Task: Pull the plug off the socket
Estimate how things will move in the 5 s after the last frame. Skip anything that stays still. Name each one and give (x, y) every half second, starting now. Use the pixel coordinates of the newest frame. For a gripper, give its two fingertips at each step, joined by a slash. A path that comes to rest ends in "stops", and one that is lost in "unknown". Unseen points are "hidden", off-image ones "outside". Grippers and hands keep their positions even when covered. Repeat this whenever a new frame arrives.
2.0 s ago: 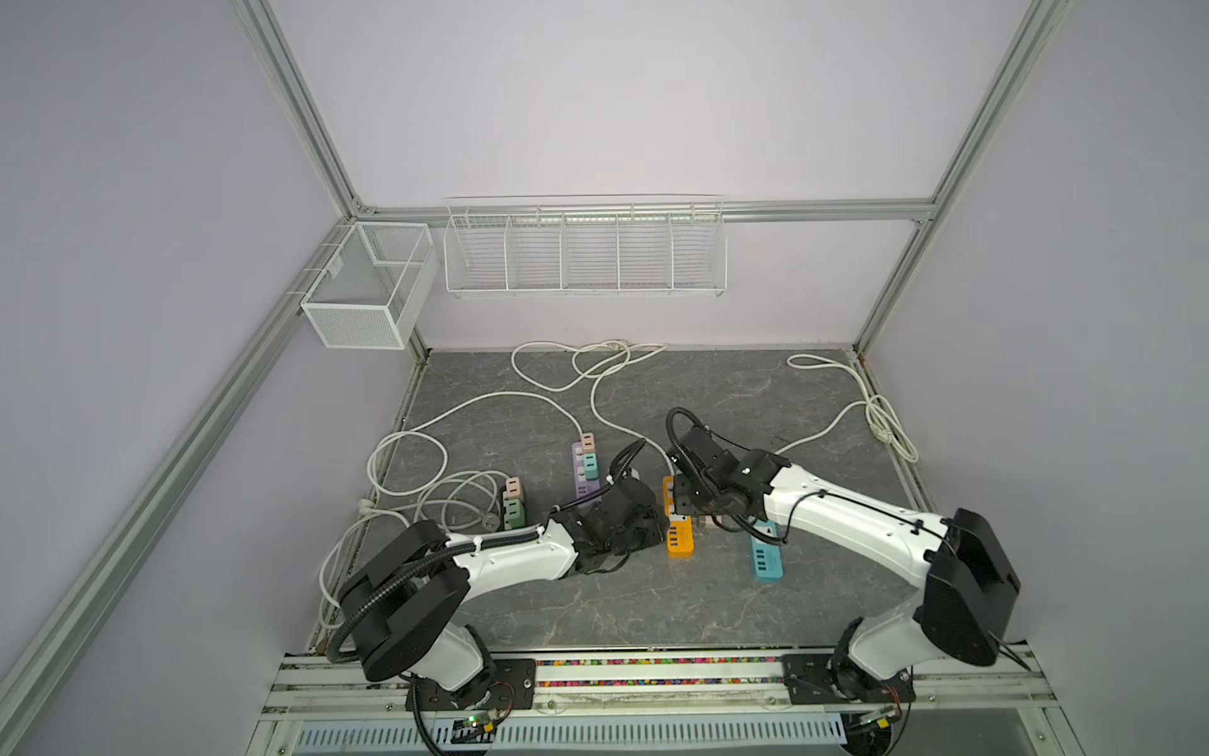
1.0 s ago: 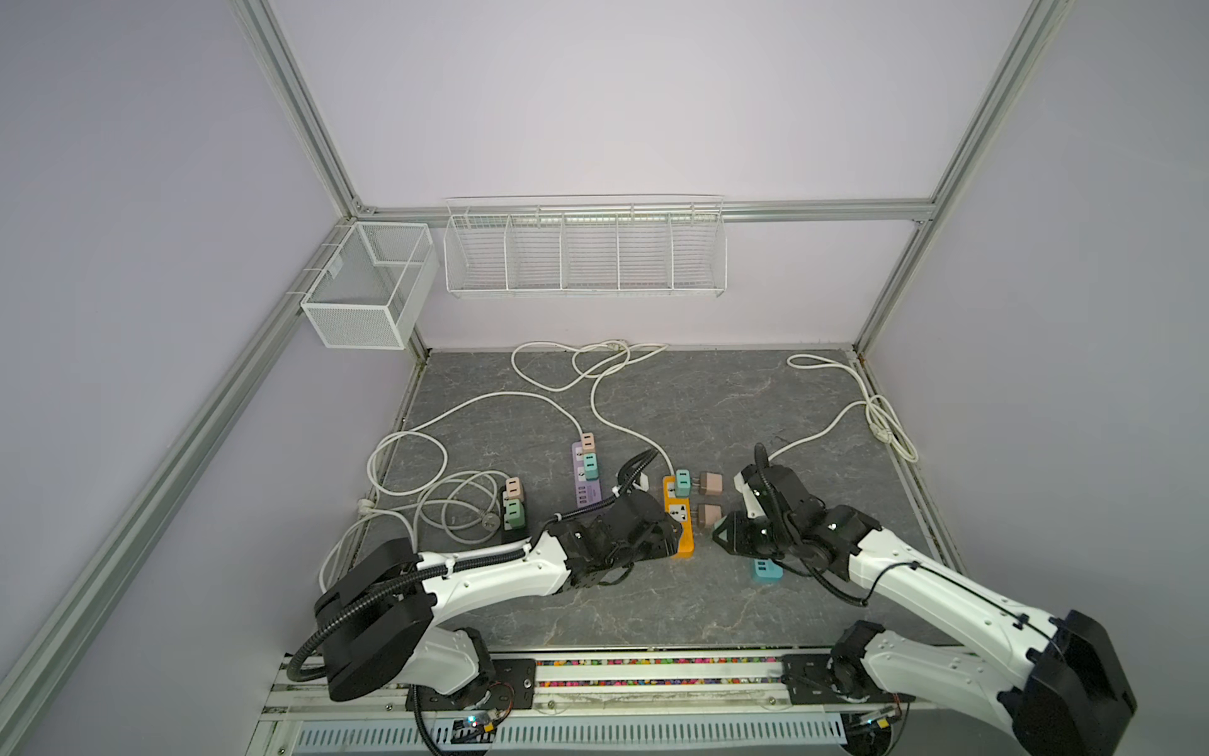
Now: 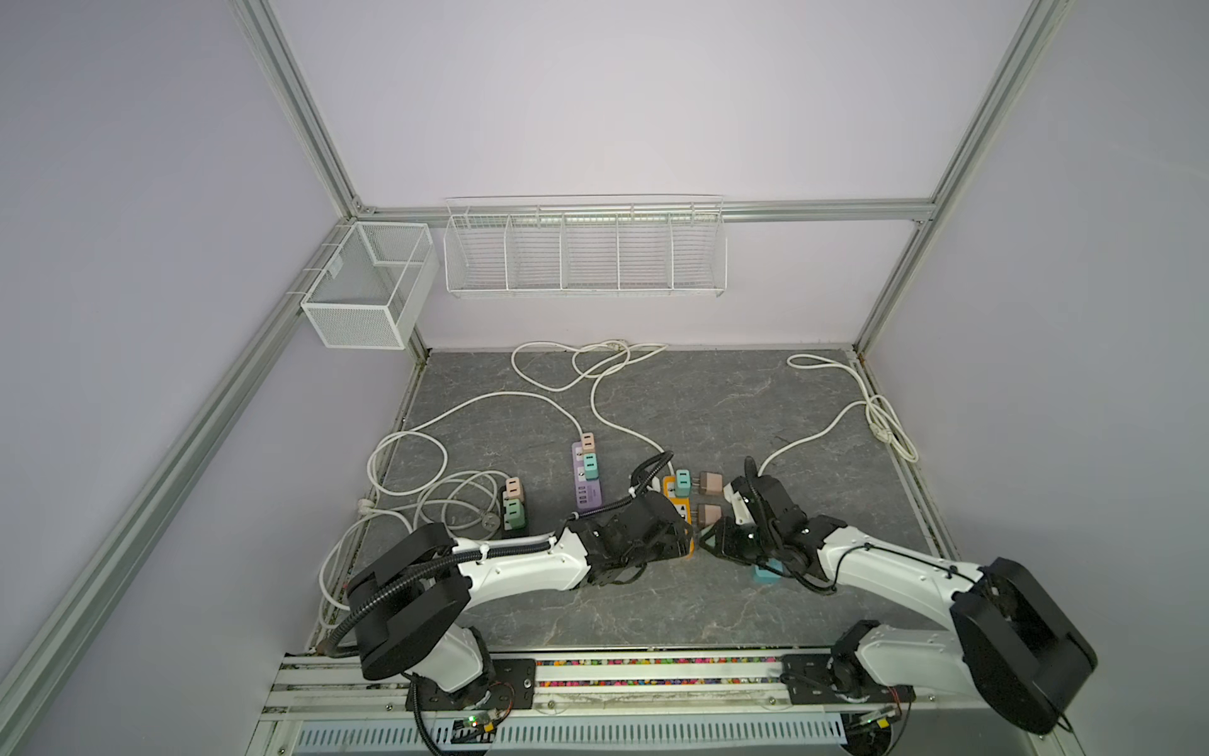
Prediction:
left gripper: (688, 546)/(682, 554) (688, 546)/(682, 554) (688, 544)/(682, 552) (684, 533)/(678, 540) (680, 526)/(674, 534) stops
right gripper: (699, 539)/(720, 550) (697, 539)/(720, 550) (697, 541)/(725, 550) (702, 537)/(730, 545) (689, 517)/(716, 522) (677, 496)/(702, 499) (671, 489)/(695, 491) stops

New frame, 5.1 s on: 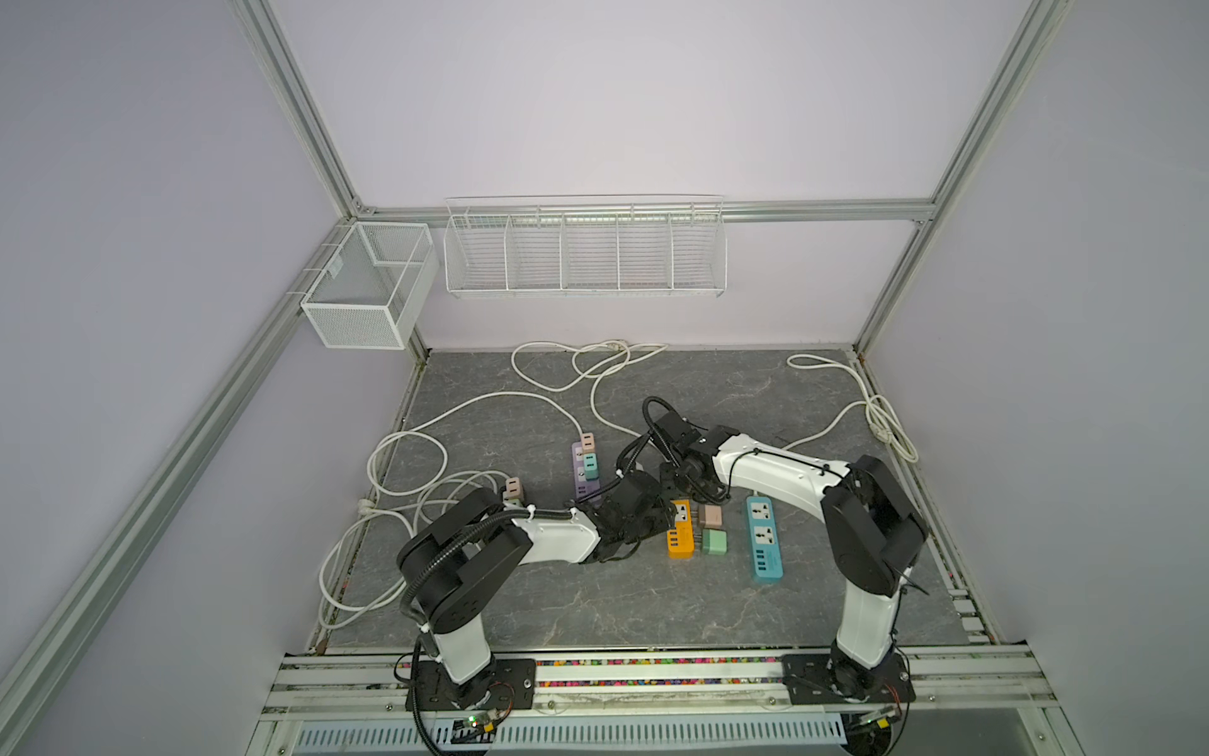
teal plug: hidden hidden hidden hidden (696, 485) (713, 510) (720, 536) (718, 554) stops
left gripper: (673, 522)/(667, 529) (673, 522)/(667, 529) (673, 523)/(667, 530) (670, 524)/(666, 531) (665, 528)/(661, 536) (661, 535)/(656, 543) (664, 545)/(658, 552) stops
right gripper: (665, 488)/(688, 490) (663, 485)/(686, 489) (663, 482)/(686, 486) (666, 477)/(689, 483) (686, 489)/(707, 498) (702, 513)/(721, 523) (710, 536)/(729, 548) (708, 556)/(727, 569) (703, 563)/(726, 573) stops

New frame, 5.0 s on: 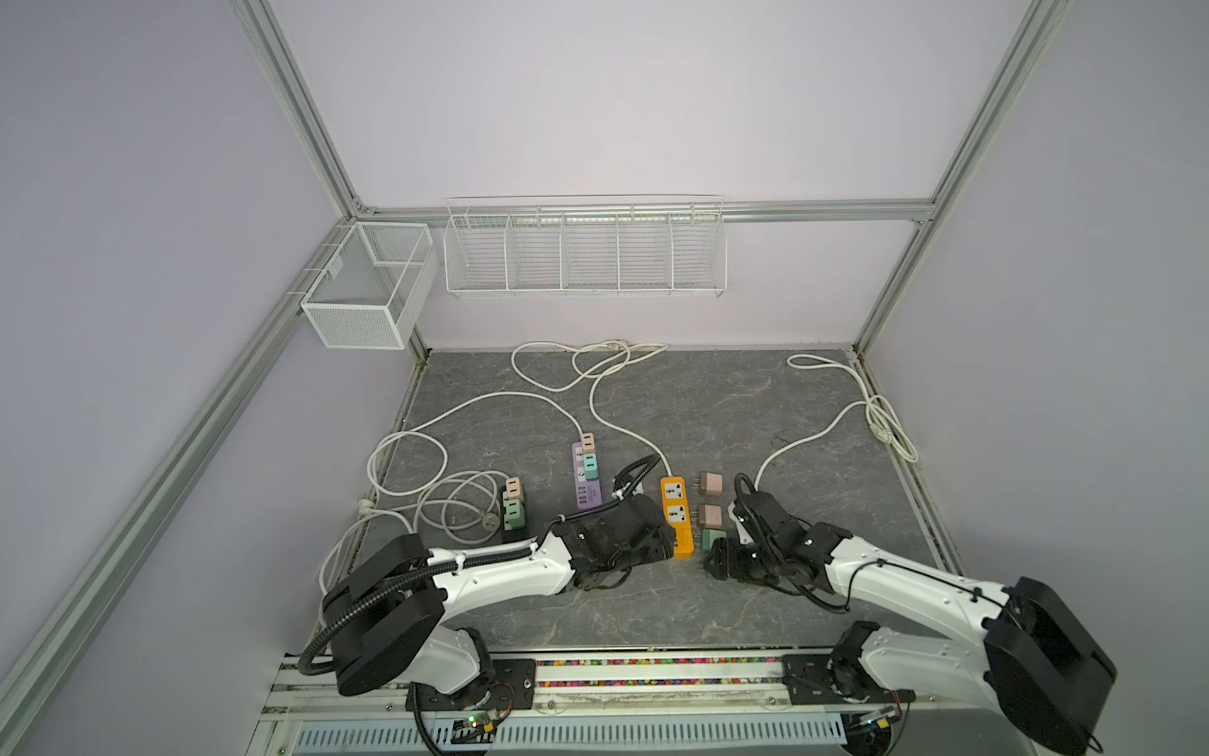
purple power strip: (586, 476) (586, 476) hidden hidden hidden (597, 493) (606, 504) (621, 521) (632, 535) stops
teal plug: (589, 465) (589, 465) hidden hidden hidden hidden hidden hidden hidden hidden (637, 525)
pink plug: (587, 444) (587, 444) hidden hidden hidden hidden hidden hidden (635, 501) stops
left gripper: (673, 550)/(667, 558) (652, 539)/(638, 544) (630, 522)/(609, 527) (617, 510)/(589, 514) (608, 504)/(579, 507) (611, 513)/(583, 516) (625, 532)/(597, 535) (639, 552)/(610, 554) (653, 570)/(621, 571) (651, 564)/(619, 566) (630, 549)/(613, 555)
right gripper: (705, 567)/(731, 575) (705, 550)/(733, 556) (678, 527)/(703, 548) (663, 516)/(689, 543) (661, 513)/(688, 541) (663, 510)/(688, 538) (668, 508)/(691, 536) (673, 506)/(697, 534) (679, 504)/(703, 533) (676, 499)/(701, 530) (656, 504)/(676, 531)

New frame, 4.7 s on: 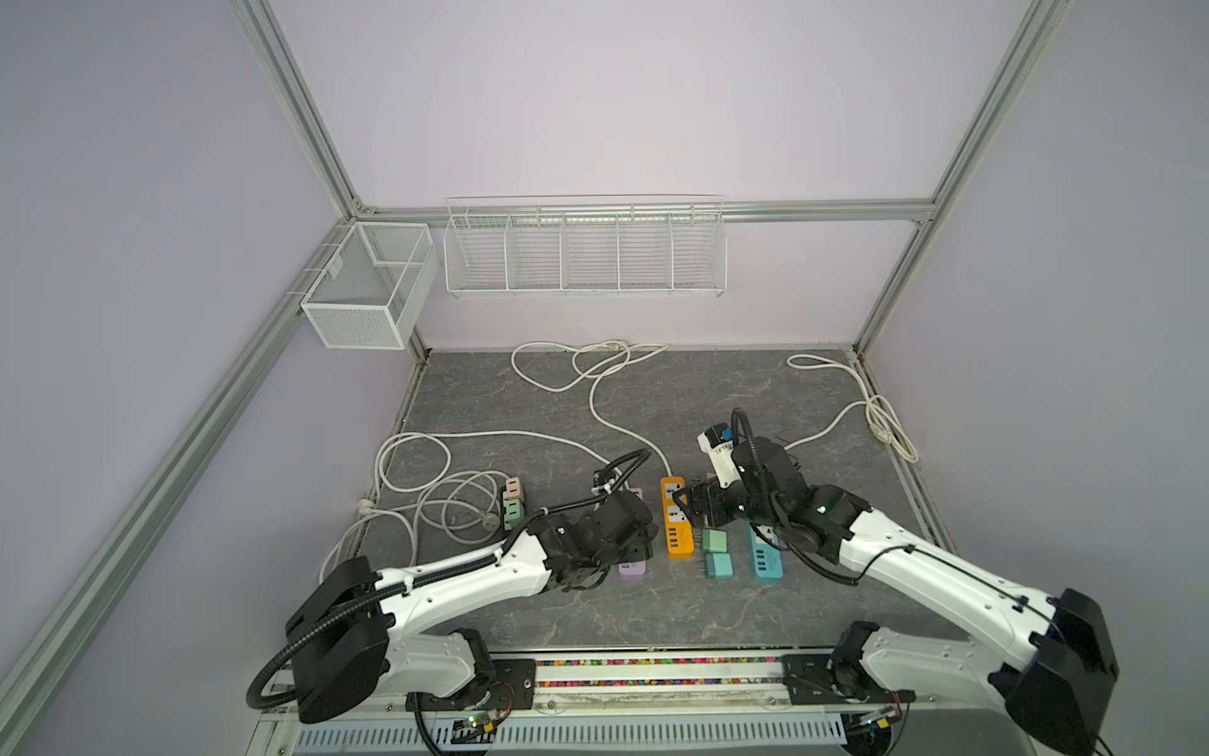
left gripper: (648, 558)/(620, 561) (618, 542)/(608, 550) (616, 541)/(610, 546) (620, 542)/(615, 550) (625, 542)/(620, 550) stops
right gripper: (673, 497)/(699, 527) (644, 508)/(661, 533) (616, 527)/(638, 542) (622, 535)/(648, 540) stops

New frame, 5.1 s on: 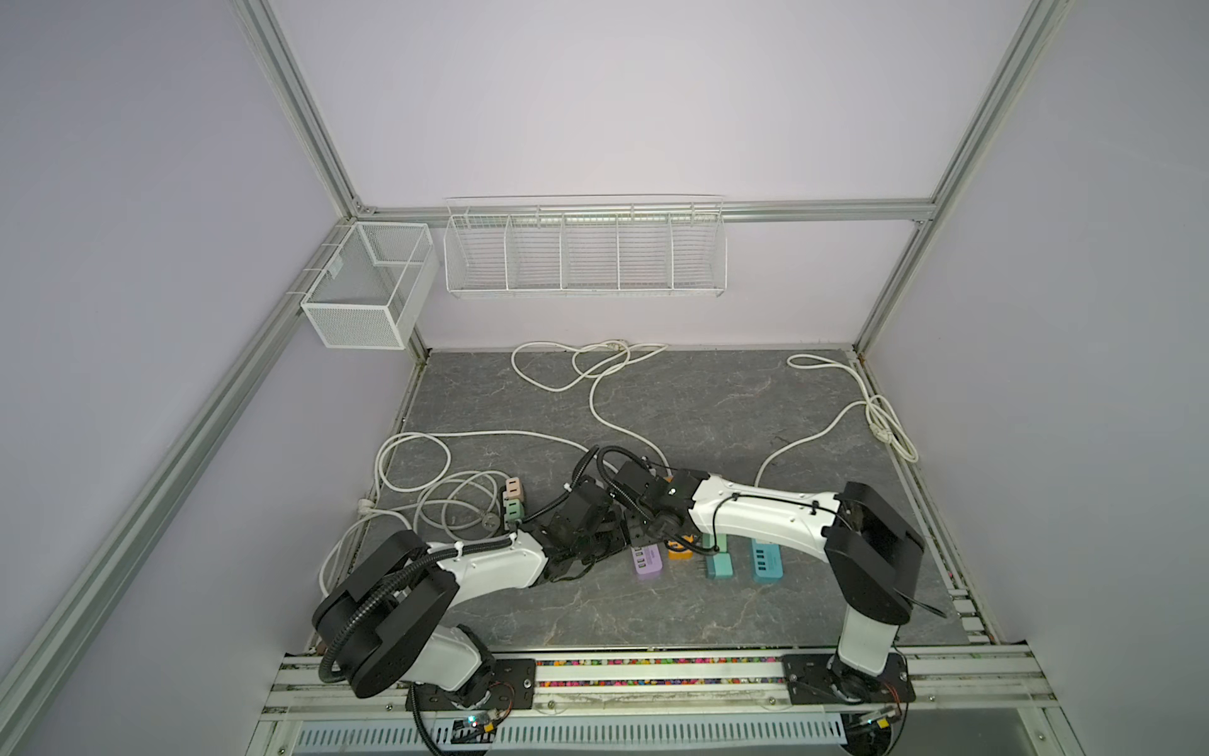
left gripper: (631, 542)/(625, 550) (631, 542)/(625, 550) (631, 542)/(625, 550) (631, 542)/(625, 550) (631, 542)/(625, 550) (627, 542)/(621, 550) (607, 542)/(601, 549) (581, 541)/(574, 549) stops
right gripper: (631, 535)/(654, 537) (631, 535)/(654, 537) (631, 535)/(654, 537) (631, 535)/(654, 537) (633, 532)/(655, 534) (640, 527)/(661, 531) (629, 531)/(649, 539) (599, 541)/(618, 552) stops

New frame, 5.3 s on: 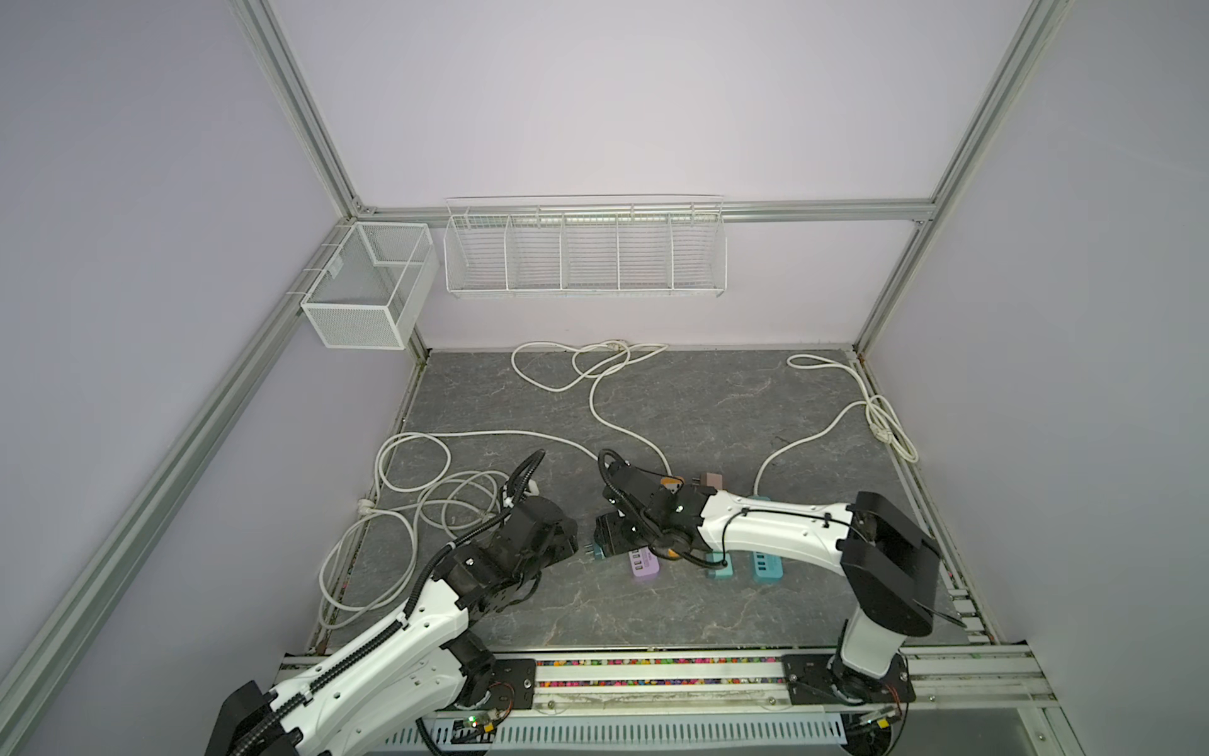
left gripper: (578, 544)/(572, 552) (593, 535)/(587, 542) (610, 518)/(604, 525) (618, 514)/(612, 522) stops
right gripper: (597, 546)/(623, 552) (622, 533)/(646, 539) (625, 522)/(652, 524) (625, 514)/(651, 516) stops

